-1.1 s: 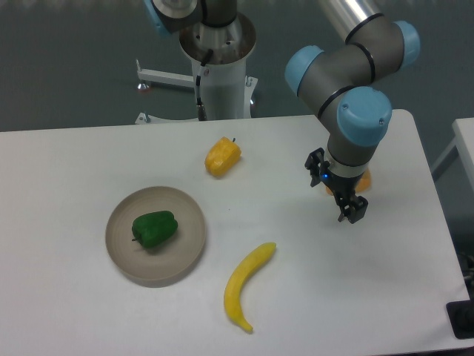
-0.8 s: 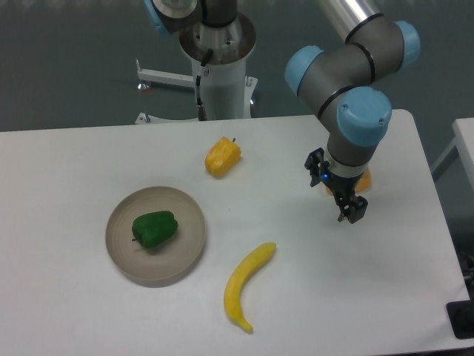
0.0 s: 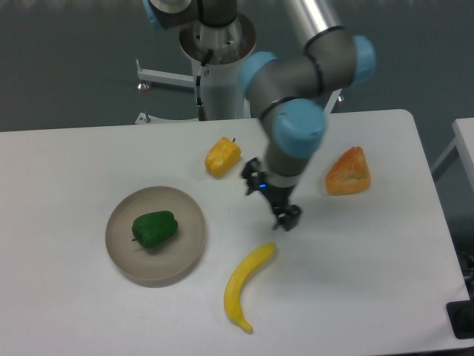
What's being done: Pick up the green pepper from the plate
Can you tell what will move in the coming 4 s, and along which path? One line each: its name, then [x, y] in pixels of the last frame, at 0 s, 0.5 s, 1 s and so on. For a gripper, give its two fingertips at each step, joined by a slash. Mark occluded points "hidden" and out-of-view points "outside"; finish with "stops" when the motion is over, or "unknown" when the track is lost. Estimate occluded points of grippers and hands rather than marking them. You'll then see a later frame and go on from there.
green bell pepper: [155, 228] [155, 228] [155, 228] [155, 229] [162, 227] [206, 217] [278, 205] [300, 198] [323, 191]
gripper: [285, 223]/[260, 192] [203, 228]/[178, 197] [173, 239]/[150, 210] [164, 245]/[141, 216] [157, 238]/[149, 227] [208, 225]/[198, 216] [293, 212]/[281, 204] [336, 190]/[325, 180] [338, 196]/[328, 185]

